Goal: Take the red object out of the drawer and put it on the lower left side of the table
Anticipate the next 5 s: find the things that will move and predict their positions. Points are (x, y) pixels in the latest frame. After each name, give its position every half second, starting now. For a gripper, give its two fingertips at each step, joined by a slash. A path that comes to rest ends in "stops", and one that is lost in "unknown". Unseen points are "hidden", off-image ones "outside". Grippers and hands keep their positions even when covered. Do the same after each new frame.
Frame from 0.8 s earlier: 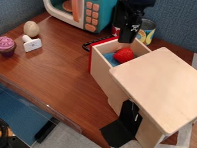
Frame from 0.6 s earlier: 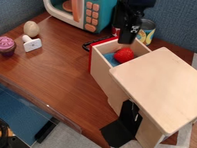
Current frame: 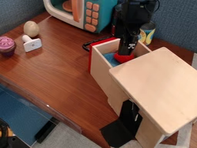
red toy strawberry: (124, 55) (124, 55) (124, 55) (124, 55) (123, 56) (123, 56) (116, 42) (107, 25) (76, 26) (45, 39) (22, 63)
black robot gripper: (124, 54)/(119, 37) (127, 54)/(122, 38) (127, 59)/(123, 44) (126, 64)/(125, 49) (126, 65)/(124, 52) (126, 66)/(124, 55) (120, 50)/(117, 40) (112, 31)/(109, 22) (82, 32)/(79, 23) (50, 45)/(48, 36) (27, 70)/(27, 59)

